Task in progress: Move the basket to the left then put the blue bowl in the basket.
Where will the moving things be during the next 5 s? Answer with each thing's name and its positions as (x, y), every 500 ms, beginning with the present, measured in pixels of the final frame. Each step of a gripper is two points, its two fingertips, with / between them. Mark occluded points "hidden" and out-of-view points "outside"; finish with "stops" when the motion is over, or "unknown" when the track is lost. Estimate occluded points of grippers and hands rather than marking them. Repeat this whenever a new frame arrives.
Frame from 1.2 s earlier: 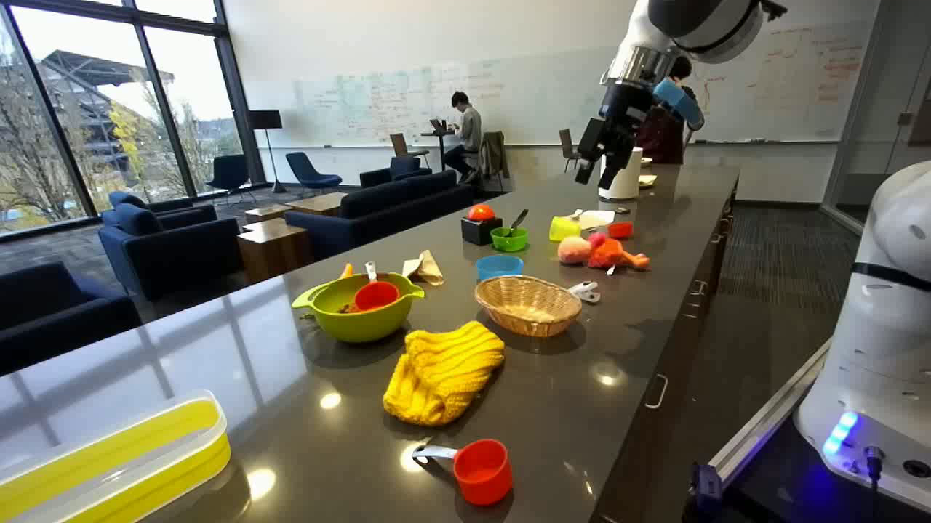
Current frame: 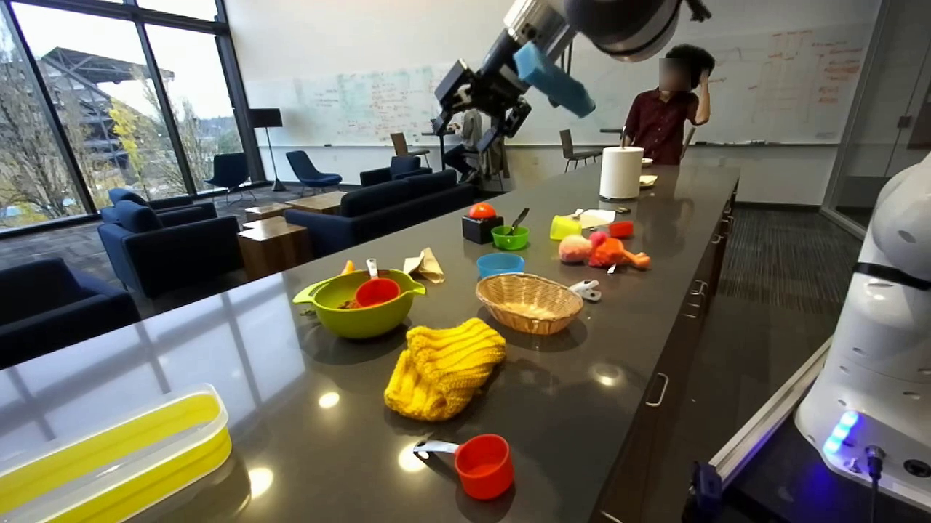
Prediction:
gripper: (476, 153)/(437, 138) (487, 163)/(447, 164) (520, 173)/(481, 182) (537, 216)/(497, 230) (551, 253)/(512, 262) (601, 284)/(565, 285) (571, 305)/(536, 297) (579, 271)/(545, 264) (562, 241)/(529, 233) (540, 245)/(510, 238) (530, 262)/(503, 257)

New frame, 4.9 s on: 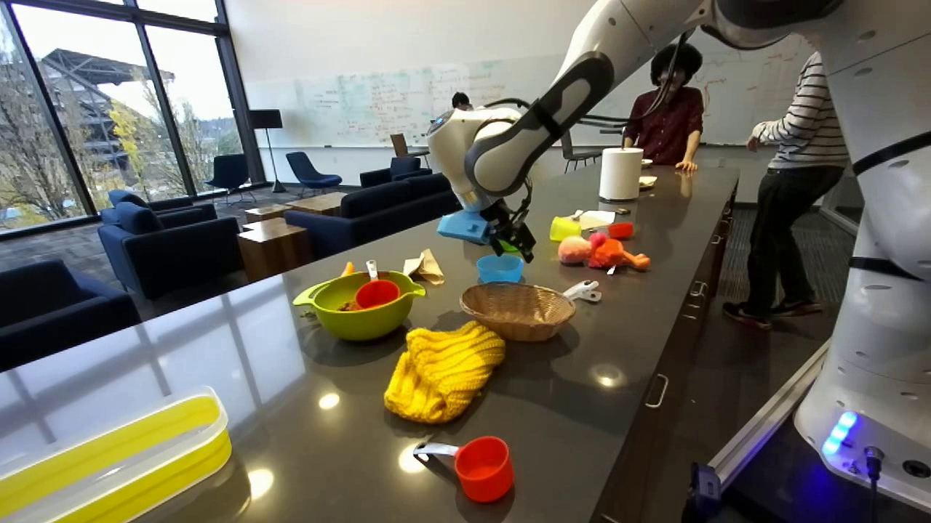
blue bowl: (499, 270) (499, 270) (509, 276) (514, 264) (505, 243) (496, 271) (518, 287) (534, 307) (526, 308) stops
gripper: (528, 258)/(500, 252) (541, 273)/(515, 269) (537, 281)/(525, 279) (535, 258)/(534, 258) (529, 240)/(527, 240) (526, 272)/(523, 271) (545, 271)/(542, 271) (558, 265)/(535, 266) (570, 257)/(524, 259) (612, 224)/(565, 221) (651, 202)/(610, 194)

